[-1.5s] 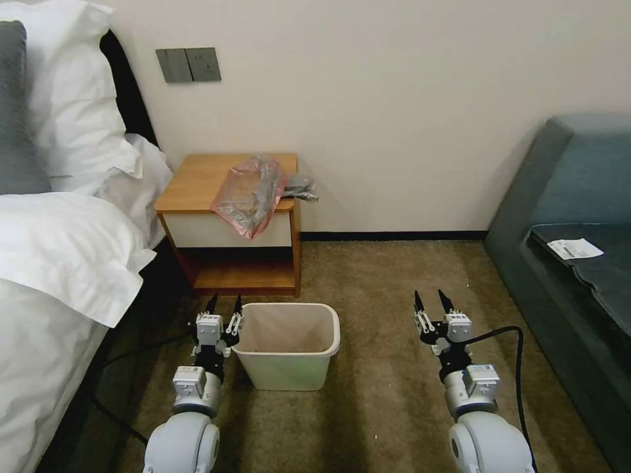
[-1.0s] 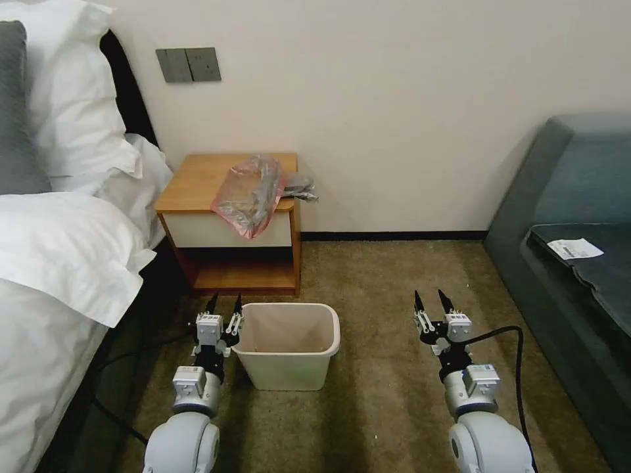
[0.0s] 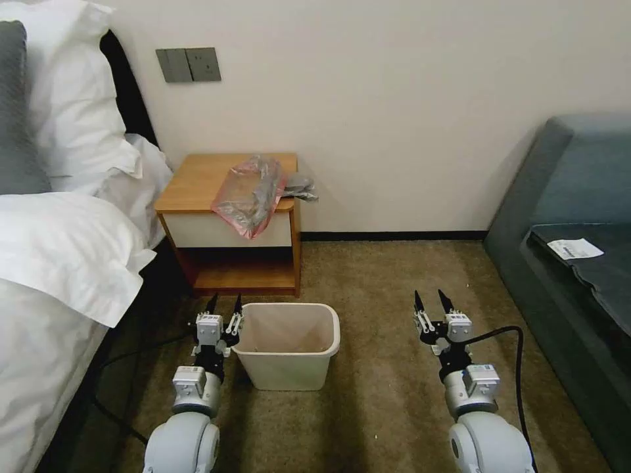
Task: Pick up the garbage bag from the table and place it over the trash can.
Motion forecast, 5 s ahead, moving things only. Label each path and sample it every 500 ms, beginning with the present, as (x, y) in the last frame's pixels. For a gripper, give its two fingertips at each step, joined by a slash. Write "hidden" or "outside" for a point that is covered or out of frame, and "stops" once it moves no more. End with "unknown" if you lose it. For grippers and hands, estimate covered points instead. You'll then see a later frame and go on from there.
robot's left gripper: (217, 294)/(240, 295) (189, 283)/(222, 283) (123, 265)/(172, 262) (161, 264)/(205, 269) (140, 253)/(188, 256) (135, 257)/(184, 256) (145, 263)/(193, 261) (147, 268)/(194, 265) (149, 271)/(197, 268) stops
robot's right gripper: (441, 294)/(417, 295) (446, 294)/(413, 296) (452, 290)/(406, 296) (447, 276)/(401, 284) (442, 235)/(398, 243) (392, 205)/(359, 232) (343, 176)/(328, 211) (324, 172)/(318, 207) (310, 169)/(306, 203) (309, 170)/(306, 202) (300, 179)/(298, 195)

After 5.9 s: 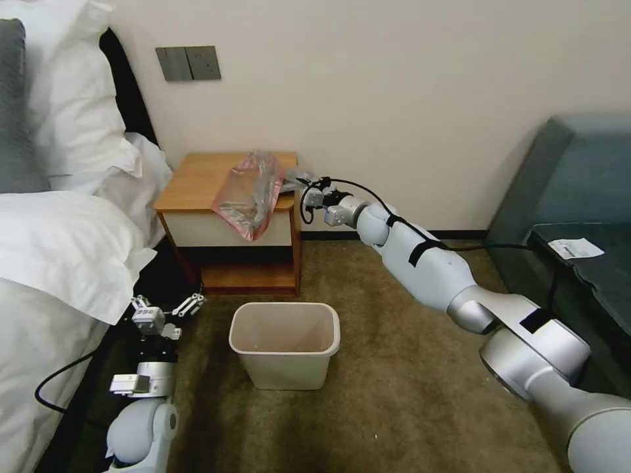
gray garbage bag with red drawstring: (256, 193) (238, 211) (224, 235) (218, 271) (212, 293) (216, 314) (224, 346) (228, 346) (233, 346) (237, 346) (239, 346)
robot's left gripper: (151, 270)/(198, 268) (139, 263)/(186, 260) (135, 263)/(182, 258) (139, 264)/(186, 260) (141, 265)/(187, 261) (142, 267)/(189, 263) (136, 261)/(183, 257) (137, 263)/(184, 258) (139, 262)/(186, 258) (141, 271)/(186, 264) (142, 274)/(187, 268)
robot's right gripper: (298, 178)/(298, 178) (282, 169)/(282, 169) (268, 213)/(268, 213) (260, 245)/(260, 245) (256, 272)/(256, 272) (262, 299)/(262, 299) (273, 317)/(273, 317) (280, 317)/(280, 317) (290, 309)/(282, 329) (309, 301)/(292, 342) (343, 273)/(320, 311)

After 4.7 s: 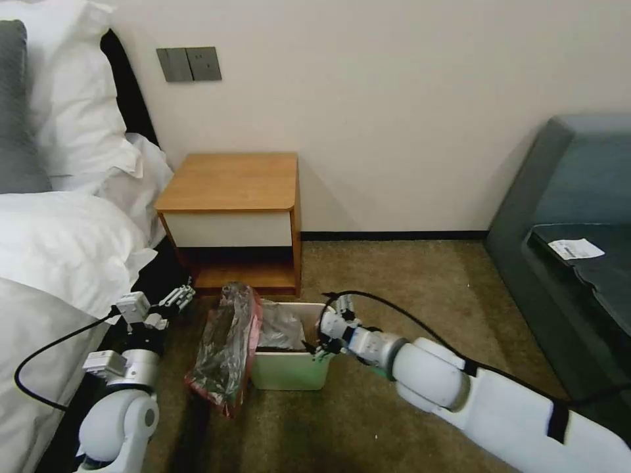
robot's left gripper: (145, 272)/(188, 264) (127, 283)/(177, 277) (167, 304)/(209, 298) (177, 307)/(217, 302) (182, 312)/(221, 306) (185, 316)/(223, 310) (189, 317)/(227, 311) (197, 322)/(234, 317) (201, 325)/(238, 320) (205, 326)/(241, 322) (208, 328)/(243, 324)
robot's right gripper: (322, 296)/(303, 337) (351, 259)/(326, 297) (364, 246)/(334, 282) stops

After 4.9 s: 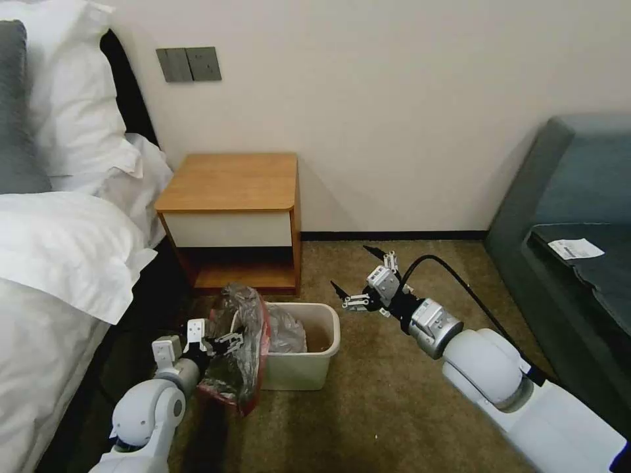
gray garbage bag with red drawstring: (247, 347) (244, 346) (248, 348) (253, 350) (257, 353) (254, 360) (247, 346) (239, 327) (231, 307) stops
beige trash can: (285, 345) (285, 345) (287, 345) (290, 344) (293, 346) (283, 348) (276, 331) (271, 310) (265, 290) (261, 288) (266, 290)
robot's left gripper: (209, 329)/(244, 324) (206, 330)/(240, 325) (221, 331)/(248, 327) (238, 337)/(251, 337) (251, 345)/(252, 345) (248, 355)/(248, 355) (222, 329)/(222, 329) (216, 294)/(216, 294) (218, 289)/(218, 289) stops
robot's right gripper: (366, 248)/(334, 282) (366, 249)/(334, 283) (366, 249)/(333, 284) (363, 248)/(330, 284) (363, 248)/(330, 284) (362, 248)/(329, 284) (347, 248)/(314, 285) (299, 243)/(264, 281) (248, 239)/(213, 278) (240, 245)/(205, 274) (234, 252)/(203, 278)

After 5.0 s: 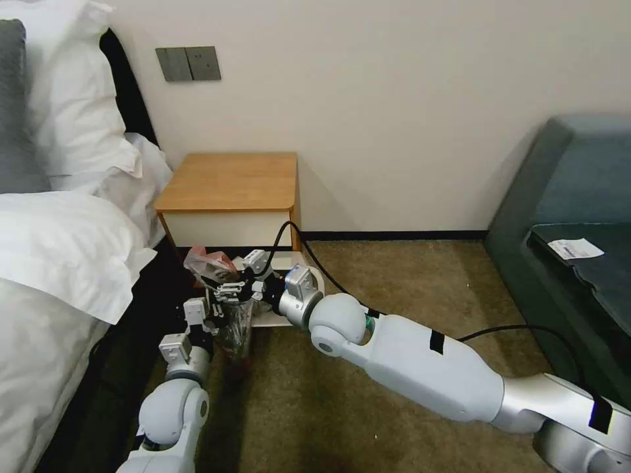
gray garbage bag with red drawstring: (230, 307) (229, 306) (227, 305) (223, 302) (224, 299) (229, 298) (233, 295) (237, 291) (235, 290) stops
beige trash can: (266, 290) (265, 289) (262, 289) (253, 287) (245, 285) (240, 284) (237, 282) (234, 280) stops
robot's left gripper: (218, 289)/(218, 289) (217, 288)/(217, 288) (216, 288)/(216, 288) (205, 288)/(206, 288) (197, 287)/(197, 287) (189, 285)/(189, 285) (188, 283)/(188, 283) (184, 282)/(184, 282) (182, 282)/(182, 282) (182, 279)/(182, 279) (183, 276)/(183, 276)
robot's right gripper: (234, 252)/(203, 278) (222, 262)/(209, 273) (217, 268)/(217, 268) (227, 265)/(227, 265) (240, 261)/(240, 261) (261, 257)/(261, 257) (281, 253)/(281, 253) (302, 257)/(302, 257) (302, 247)/(302, 247) (284, 269)/(264, 277) (284, 289)/(247, 295)

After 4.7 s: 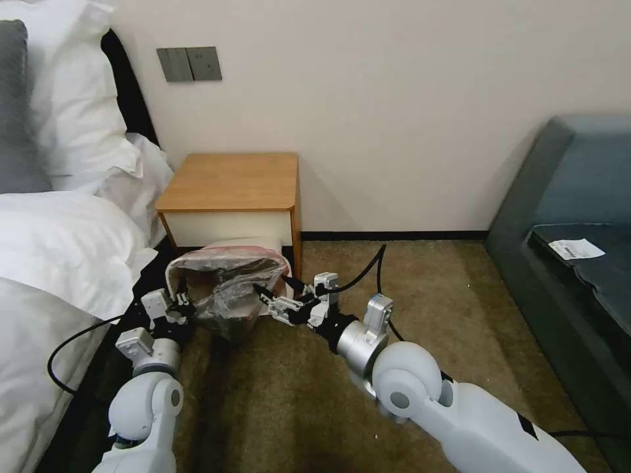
gray garbage bag with red drawstring: (233, 289) (234, 285) (235, 283) (234, 281) (234, 280) (233, 280) (233, 279) (233, 279) (236, 278) (239, 276) (245, 274)
robot's right gripper: (285, 279)/(256, 288) (279, 294)/(242, 300) (279, 289)/(242, 293) (279, 280)/(246, 283) (268, 278)/(254, 280) (263, 277)/(263, 277) (268, 273)/(268, 273) (282, 269)/(282, 270) (292, 270)/(292, 270) (304, 277)/(303, 277) (314, 265)/(314, 265)

